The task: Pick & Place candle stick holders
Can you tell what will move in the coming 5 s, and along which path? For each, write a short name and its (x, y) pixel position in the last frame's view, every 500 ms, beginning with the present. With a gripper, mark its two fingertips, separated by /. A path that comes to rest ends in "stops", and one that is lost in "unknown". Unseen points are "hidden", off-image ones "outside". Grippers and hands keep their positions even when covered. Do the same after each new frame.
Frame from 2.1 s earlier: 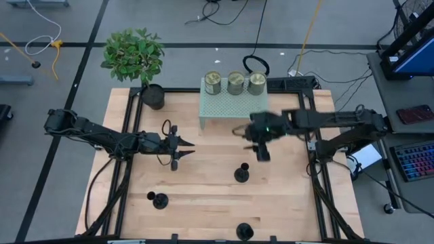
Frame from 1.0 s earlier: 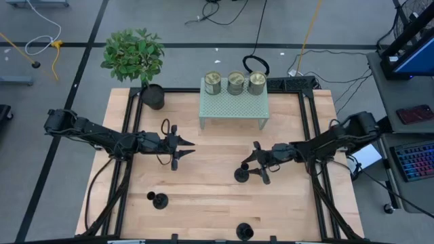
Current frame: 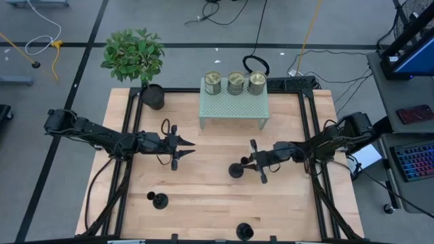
black candlestick holder: (239, 167) (240, 128) (248, 102) (255, 98) stops
robot's right gripper: (237, 166)/(237, 166) (236, 126)/(237, 125) (249, 96)/(250, 95) (255, 96)/(255, 96) (254, 98)/(256, 96) (257, 100)/(262, 95) (258, 133)/(259, 126) (260, 174)/(257, 167) (259, 198)/(253, 191) (253, 216)/(247, 209) (249, 231)/(242, 225)

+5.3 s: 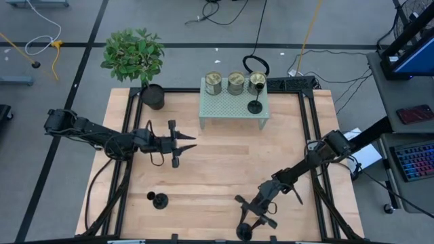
black candlestick holder: (245, 232) (245, 232) (245, 231) (231, 190) (229, 140) (231, 99) (234, 99) stops
robot's right gripper: (247, 235)/(240, 229) (249, 242)/(241, 235) (243, 236)/(243, 236) (227, 202)/(227, 201) (225, 118)/(225, 117) (230, 91)/(231, 91) (233, 93)/(233, 93) (232, 95)/(235, 92) (233, 98)/(238, 95) (229, 111)/(234, 107) (229, 127)/(233, 122)

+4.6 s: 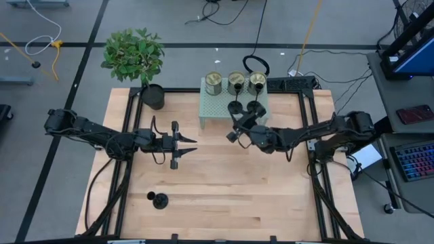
robot's left gripper: (197, 142)/(197, 148) (197, 143)/(197, 149) (192, 171)/(189, 177) (181, 191)/(176, 196) (179, 194)/(174, 199) (182, 191)/(174, 200) (178, 188)/(170, 197) (162, 191)/(153, 199) (159, 198)/(149, 205) (162, 199)/(154, 206) (161, 202)/(159, 203)
robot's right gripper: (231, 112)/(236, 108) (229, 131)/(233, 125) (228, 148)/(230, 142) stops

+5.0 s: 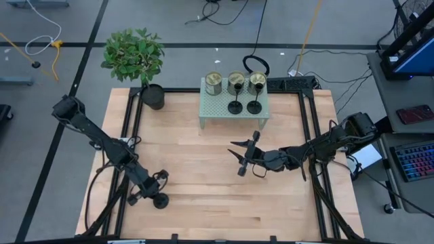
black candlestick holder: (158, 199) (179, 180) (196, 153) (206, 122) (213, 101) stops
robot's left gripper: (161, 202)/(159, 203) (179, 190)/(178, 191) (197, 152)/(197, 152) (211, 116)/(212, 117) (215, 98)/(215, 99) (214, 95)/(214, 97) (211, 96)/(213, 100) (202, 100)/(204, 103) (187, 113)/(187, 113) (172, 122)/(172, 122) (170, 125)/(170, 125)
robot's right gripper: (228, 148)/(231, 142) (228, 148)/(231, 142) (229, 150)/(232, 144) (229, 150)/(232, 144) (230, 151)/(233, 145) (230, 151)/(233, 145) (230, 151)/(233, 145) (230, 151)/(233, 145) (241, 142)/(241, 142) (256, 147)/(256, 147) (268, 143)/(268, 143)

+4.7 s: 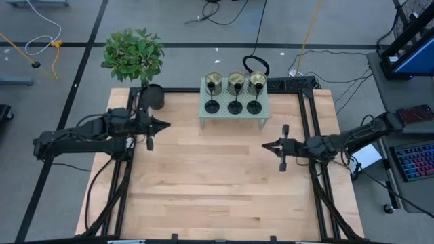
robot's left gripper: (171, 124)/(171, 124) (170, 127)/(170, 127) (173, 135)/(173, 135) (174, 136)/(174, 136) stops
robot's right gripper: (262, 145)/(262, 145) (270, 142)/(270, 142) stops

